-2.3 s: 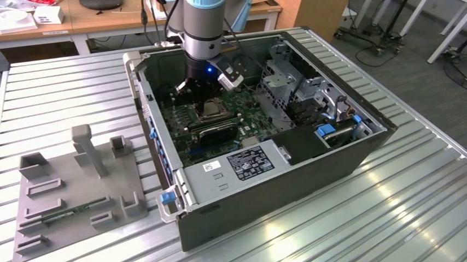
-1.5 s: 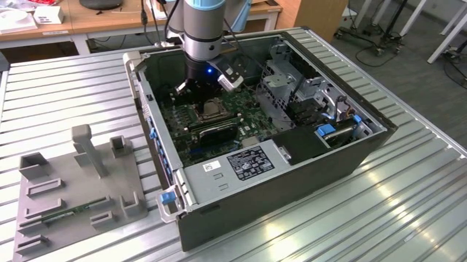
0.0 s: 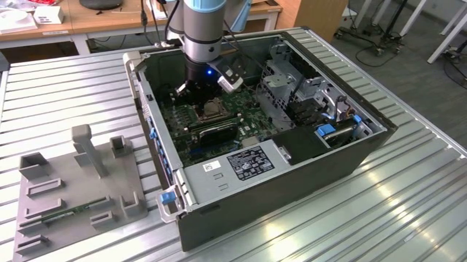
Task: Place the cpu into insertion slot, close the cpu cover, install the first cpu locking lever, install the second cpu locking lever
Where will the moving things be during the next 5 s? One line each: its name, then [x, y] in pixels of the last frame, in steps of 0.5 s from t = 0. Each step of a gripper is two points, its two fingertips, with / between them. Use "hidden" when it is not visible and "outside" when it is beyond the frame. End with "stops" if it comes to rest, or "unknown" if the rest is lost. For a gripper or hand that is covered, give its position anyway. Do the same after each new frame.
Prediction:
gripper: [201, 113]/[201, 113] [201, 113]/[201, 113] [201, 113]/[201, 113] [201, 112]/[201, 112] [201, 111]/[201, 111] [201, 110]/[201, 110] [201, 108]/[201, 108] [202, 108]/[201, 108] [205, 107]/[205, 107] [210, 106]/[210, 106] [211, 106]/[211, 106]

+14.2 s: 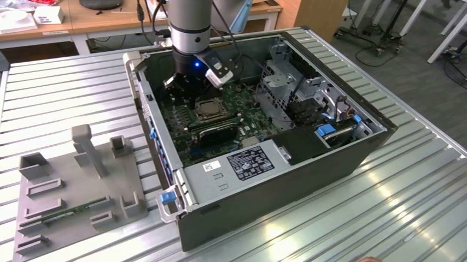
gripper: [193, 108]/[193, 108] [193, 107]/[193, 107] [193, 104]/[193, 104] [192, 104]/[192, 104] [192, 104]/[192, 104] [191, 104]/[190, 104] [188, 104]/[188, 104] [186, 102]/[186, 102] [185, 100]/[185, 100] [183, 98]/[183, 98] [182, 97]/[182, 97]

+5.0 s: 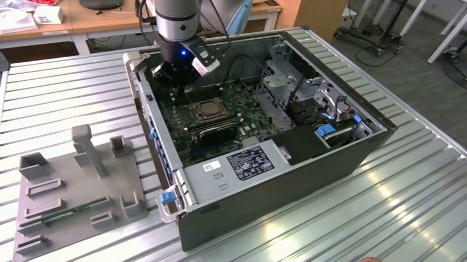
second metal CPU locking lever: [188, 98] [192, 97] [196, 97] [201, 96] stops
gripper: [182, 97]/[182, 97] [184, 97]/[184, 97] [188, 96]/[188, 96] [193, 95]/[193, 95] [196, 94]/[196, 94] [199, 93]/[198, 93] stops

